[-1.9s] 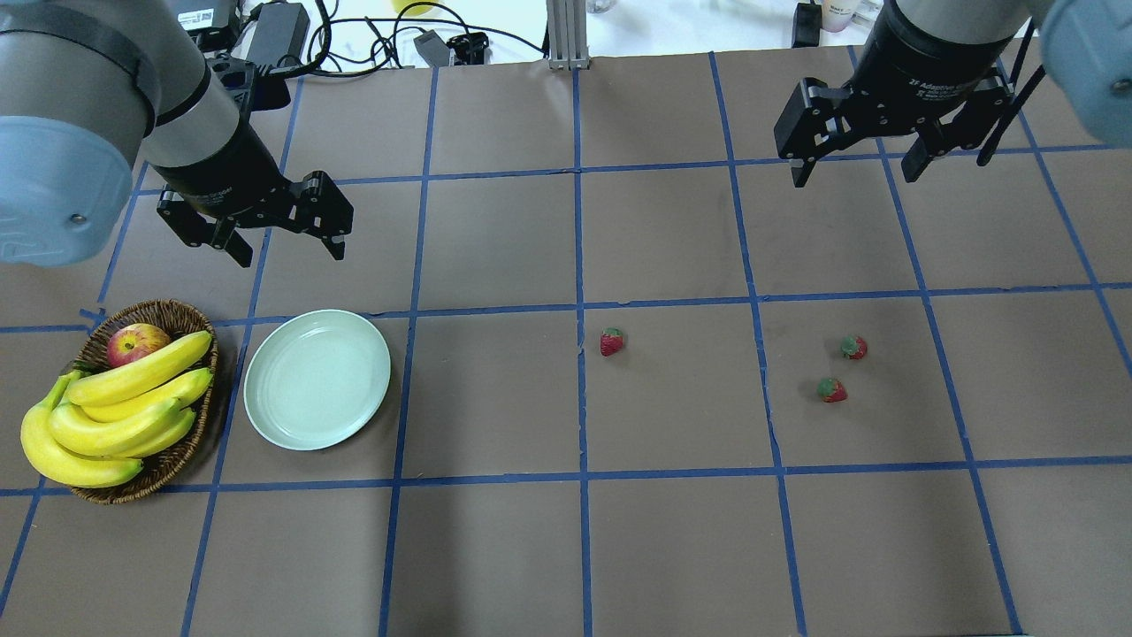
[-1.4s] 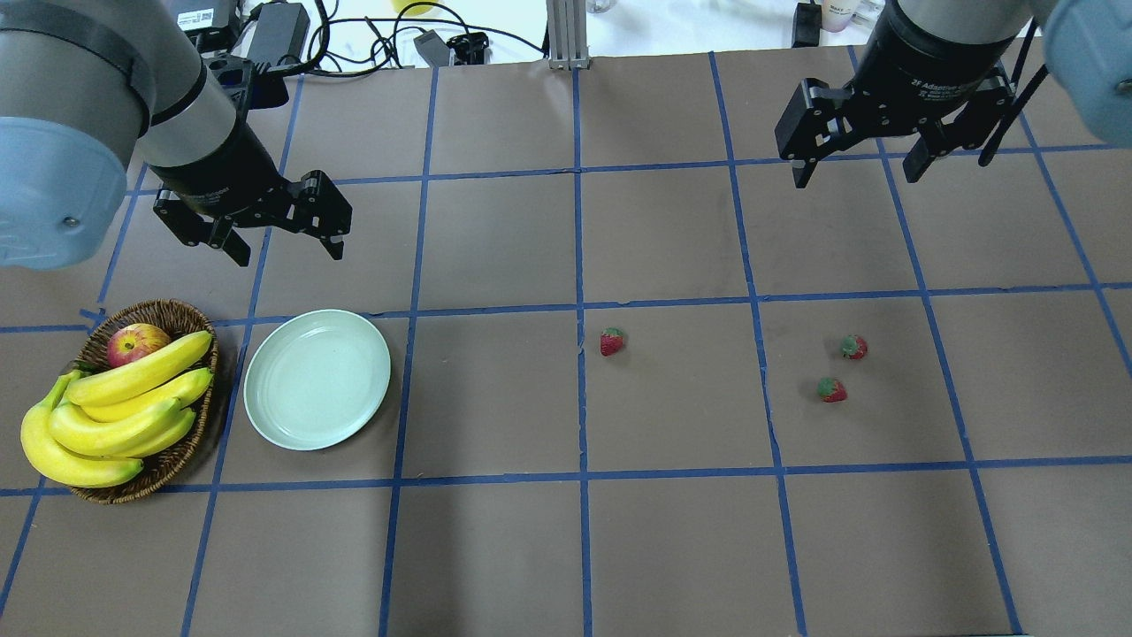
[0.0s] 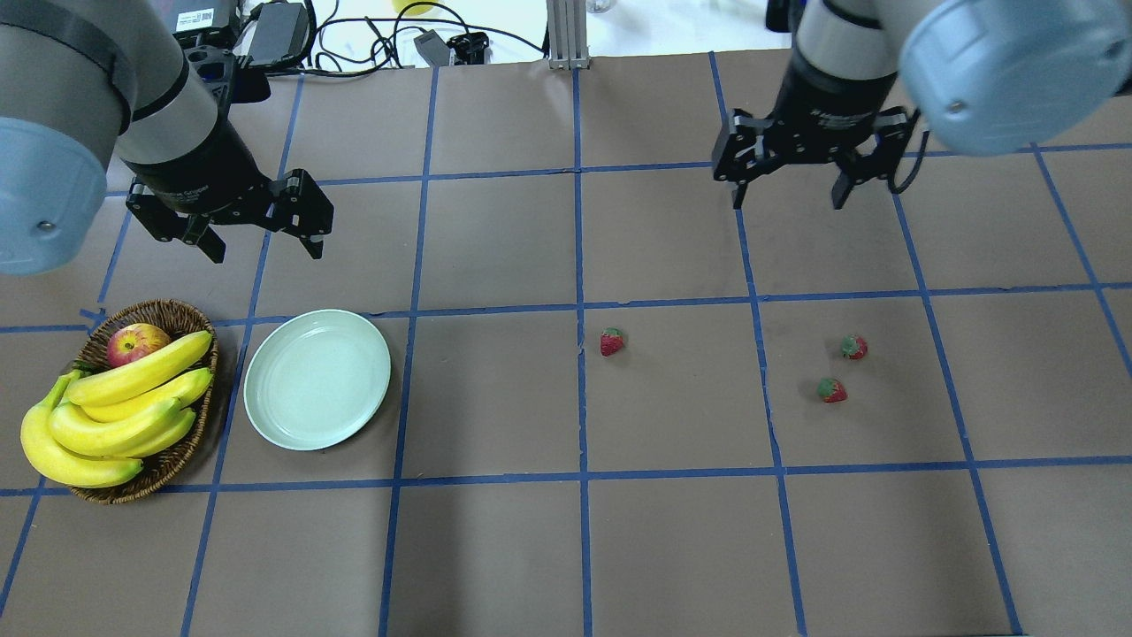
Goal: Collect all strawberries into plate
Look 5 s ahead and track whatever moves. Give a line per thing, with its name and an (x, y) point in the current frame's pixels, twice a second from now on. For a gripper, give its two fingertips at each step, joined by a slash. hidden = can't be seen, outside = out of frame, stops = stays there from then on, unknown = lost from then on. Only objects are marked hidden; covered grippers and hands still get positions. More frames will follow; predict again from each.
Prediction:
red strawberry: (612, 341) (612, 341) (612, 341) (613, 341) (612, 336) (559, 340) (488, 348) (471, 350) stops
robot's right gripper: (738, 203)/(830, 203) (616, 305)/(684, 306) (597, 345)/(659, 350) (593, 348)/(647, 352) (606, 341)/(628, 343) (552, 345)/(573, 350) (481, 354)/(502, 360) (468, 351)/(514, 363) (518, 325)/(584, 336) (677, 307)/(749, 312) (779, 342)/(849, 349)

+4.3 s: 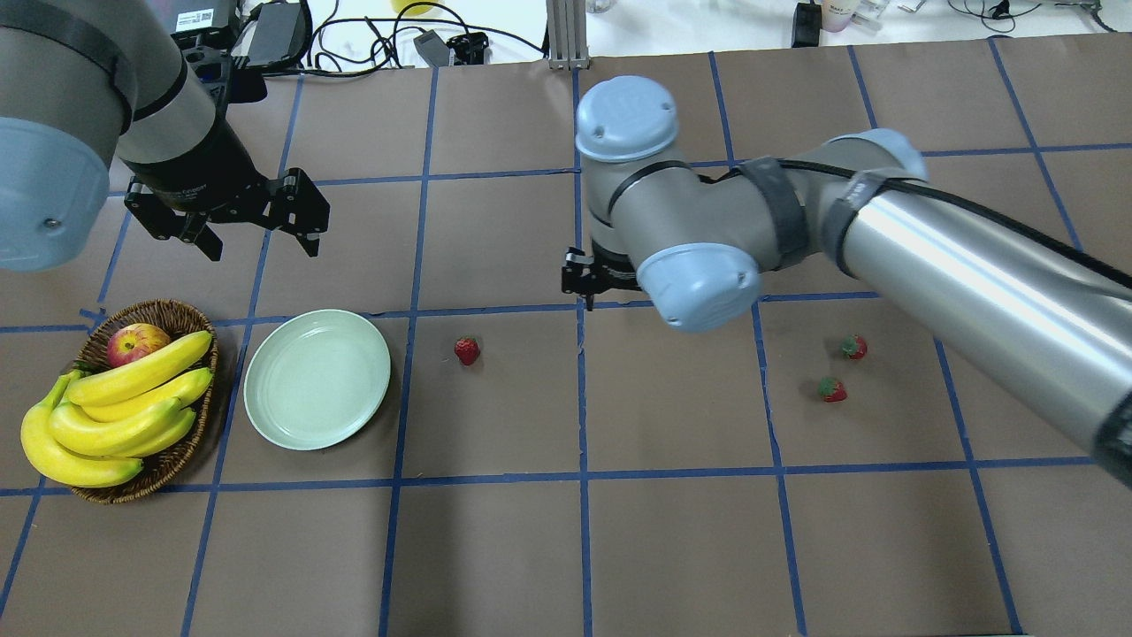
red strawberry: (831, 389) (831, 389) (831, 389) (831, 390) (822, 388) (730, 366) (566, 343) (503, 355) stops
robot's right gripper: (596, 306)/(665, 314) (745, 324)/(816, 329) (796, 362)/(863, 370) (801, 388)/(859, 396) (815, 394)/(842, 398) (719, 362)/(746, 366) (548, 342)/(572, 350) (490, 355)/(513, 364) (481, 354)/(521, 369) (475, 342)/(536, 362) (597, 278)/(664, 289)

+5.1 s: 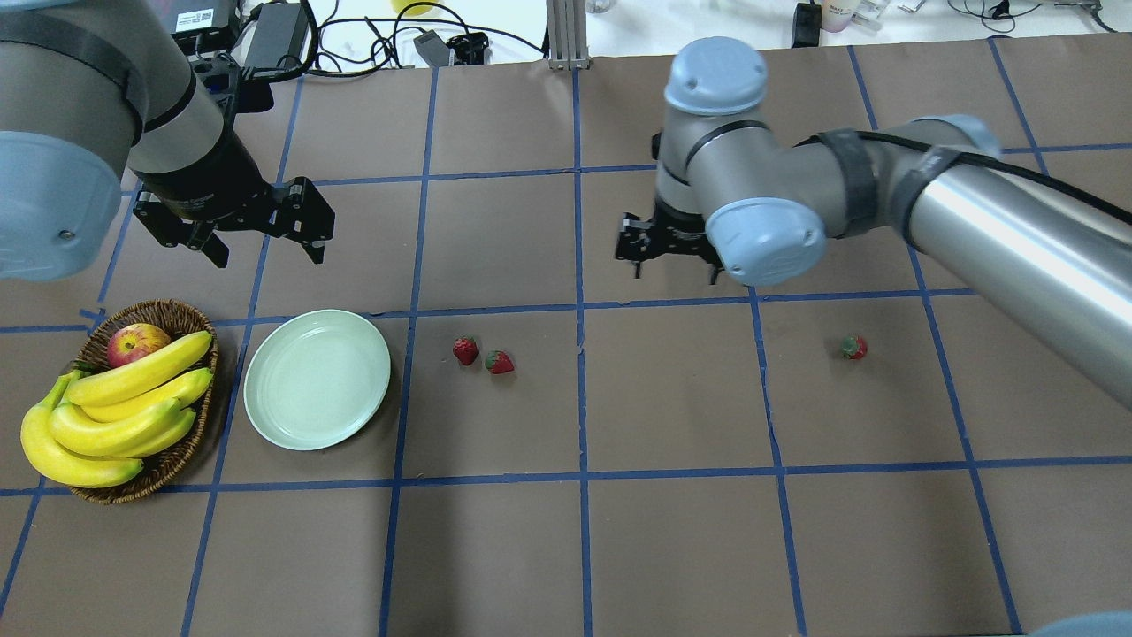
red strawberry: (853, 349) (853, 349) (853, 348) (856, 348) (857, 344) (755, 349) (606, 372) (555, 386) (537, 389) stops
robot's right gripper: (637, 273)/(706, 280) (800, 298)/(870, 302) (810, 330)/(876, 333) (828, 351)/(886, 351) (846, 351)/(871, 351) (747, 339)/(772, 342) (593, 378)/(615, 386) (522, 391)/(543, 401) (513, 387)/(542, 401) (505, 360)/(566, 386) (609, 286)/(681, 300)

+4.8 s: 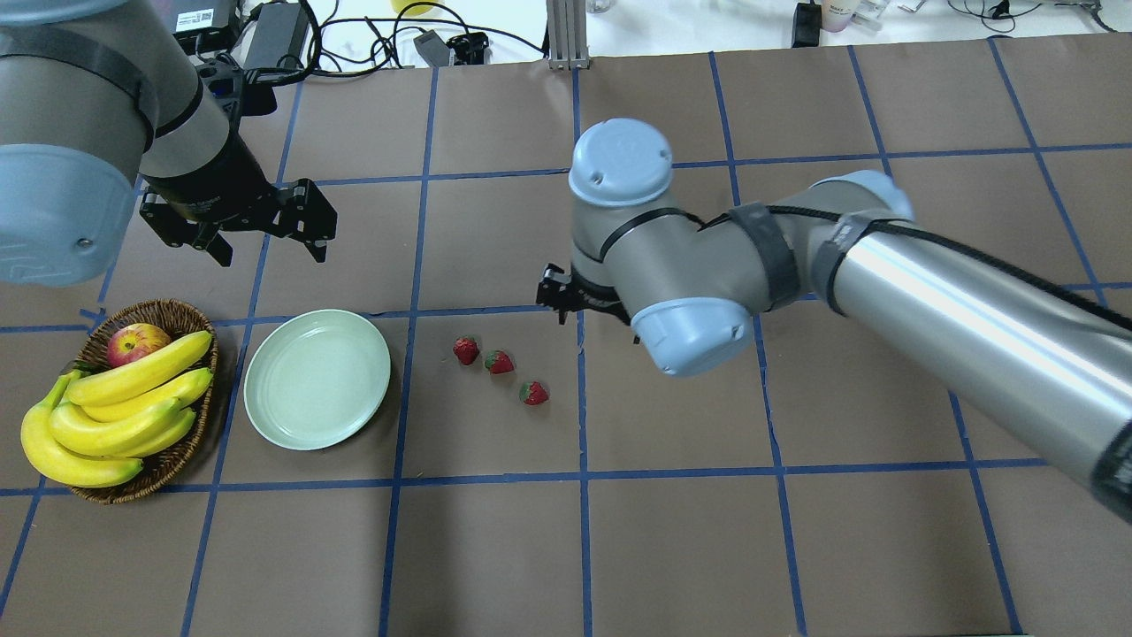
red strawberry: (465, 350) (465, 350) (465, 350) (465, 350) (465, 350) (465, 351) (463, 351) (462, 352) (457, 326) (396, 312) (318, 307)
robot's left gripper: (234, 261)/(320, 256) (239, 263)/(324, 255) (297, 270)/(373, 262) (369, 286)/(435, 279) (403, 322)/(465, 316) (418, 338)/(477, 331) (431, 350)/(484, 342) (448, 354)/(474, 350) (448, 335)/(468, 333) (392, 274)/(413, 272) (301, 299)/(322, 299)
robot's right gripper: (566, 319)/(633, 338) (671, 230)/(751, 238) (718, 149)/(817, 155) (721, 149)/(822, 151) (734, 148)/(834, 141) (772, 134)/(874, 134) (782, 133)/(886, 133) stops

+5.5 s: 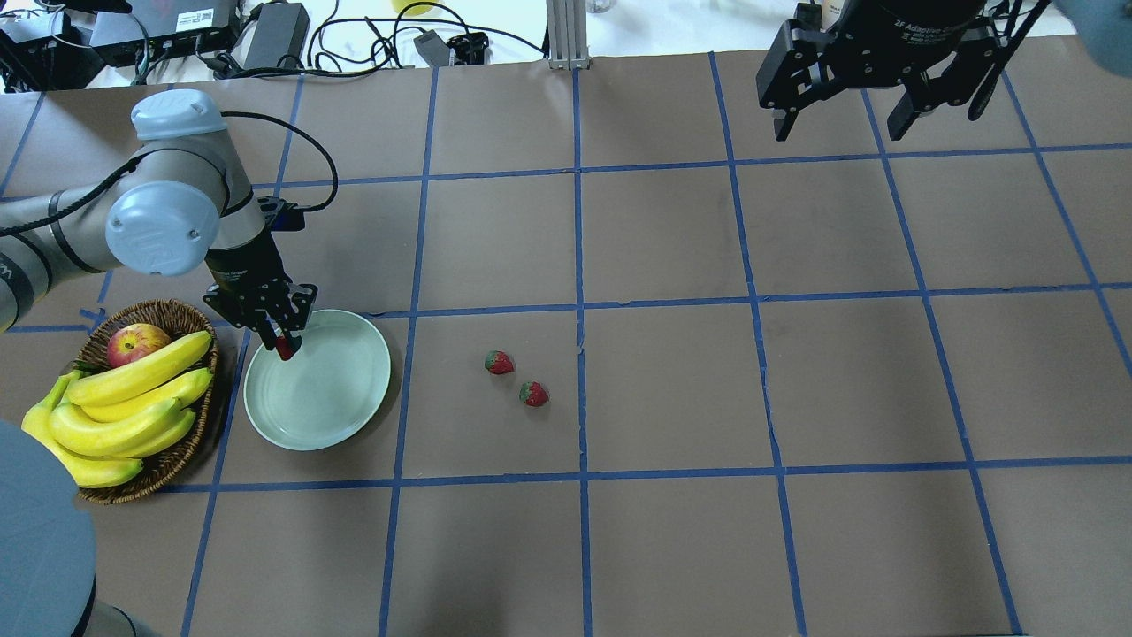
red strawberry: (287, 345) (296, 364) (288, 375) (277, 384) stops
red strawberry: (499, 363) (499, 363) (499, 363) (499, 363) (499, 363) (499, 363) (499, 363) (496, 365) (493, 367) (473, 325) (438, 271)
robot's left gripper: (274, 345)/(295, 345) (274, 360)/(299, 360) (264, 327)/(328, 319) (347, 282)/(409, 272) (431, 293)/(493, 286) (459, 331)/(519, 324) (462, 352)/(519, 345) (465, 369)/(518, 363) (481, 377)/(503, 375) (475, 349)/(497, 346) (432, 281)/(455, 277)

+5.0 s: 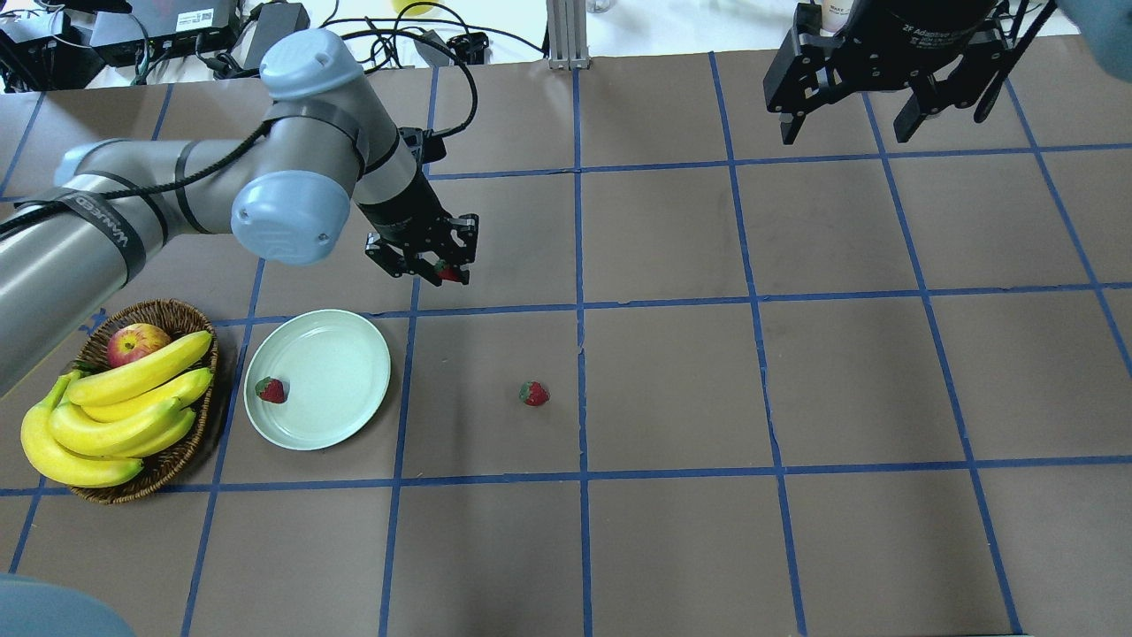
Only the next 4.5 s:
red strawberry: (449, 273) (341, 271) (286, 332) (283, 345) (279, 359) (278, 364) (278, 364) (278, 364) hidden hidden
robot's left gripper: (439, 285)/(462, 281) (325, 277)/(348, 277) (275, 344)/(298, 344) (265, 355)/(303, 354) (295, 305)/(360, 298) (428, 308)/(493, 298) (483, 350)/(545, 344) (498, 375)/(557, 371) (503, 389)/(551, 386) (510, 391)/(548, 389)

